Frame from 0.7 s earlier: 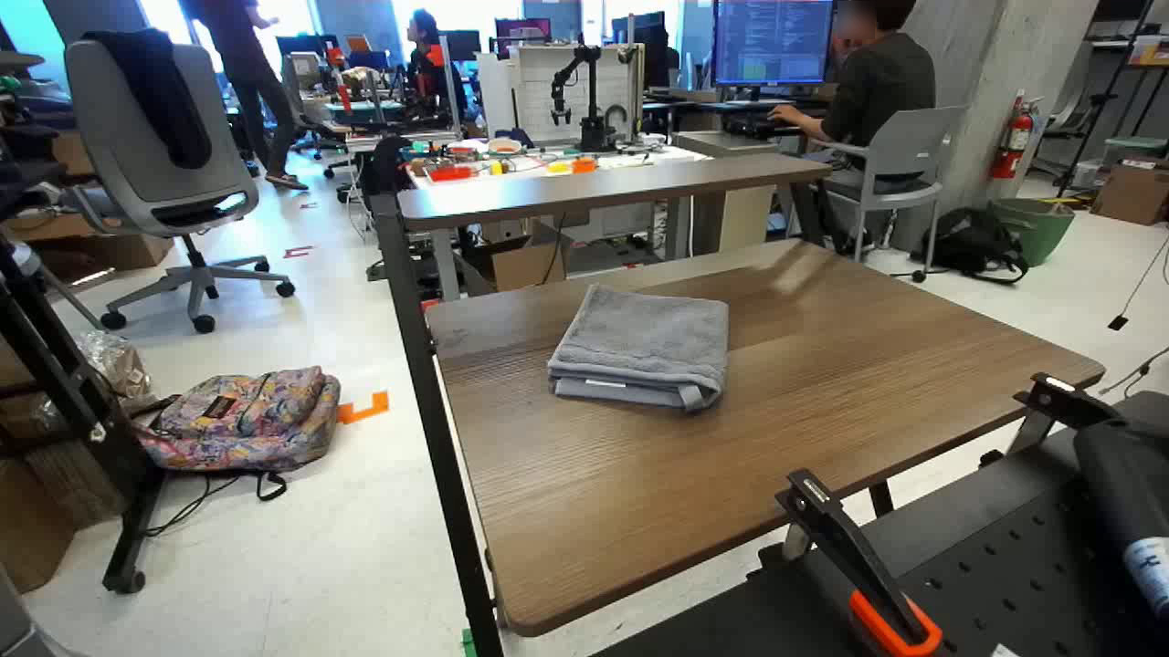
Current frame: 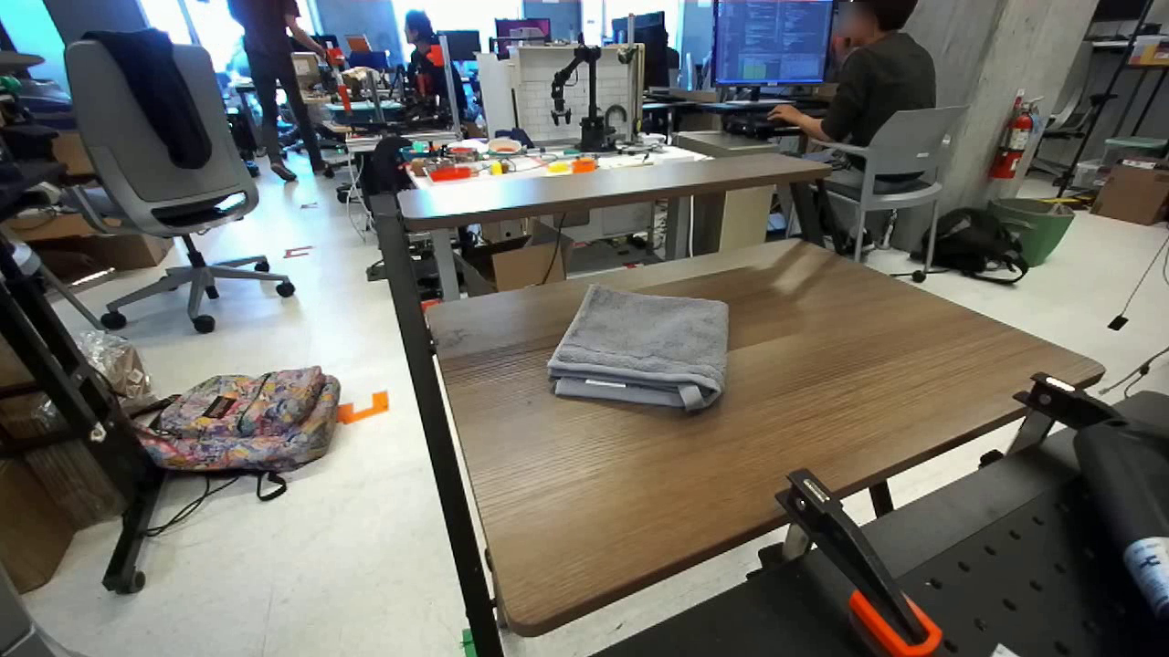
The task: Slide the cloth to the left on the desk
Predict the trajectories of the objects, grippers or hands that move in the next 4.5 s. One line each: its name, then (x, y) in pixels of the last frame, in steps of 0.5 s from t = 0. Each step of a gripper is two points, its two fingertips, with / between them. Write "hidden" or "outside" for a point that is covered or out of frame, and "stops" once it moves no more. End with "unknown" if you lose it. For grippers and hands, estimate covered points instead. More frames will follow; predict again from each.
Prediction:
folded gray cloth: (643, 347) (643, 347) (643, 347) (643, 347) (643, 347) (643, 347) (665, 342) (778, 319) (840, 307) (886, 298)
black two-finger gripper: outside outside outside (609, 204)/(716, 198) (604, 301)/(698, 289) (603, 356)/(687, 341) (627, 357)/(707, 344) (741, 334)/(817, 325) (804, 318)/(879, 313) (850, 304)/(925, 302)

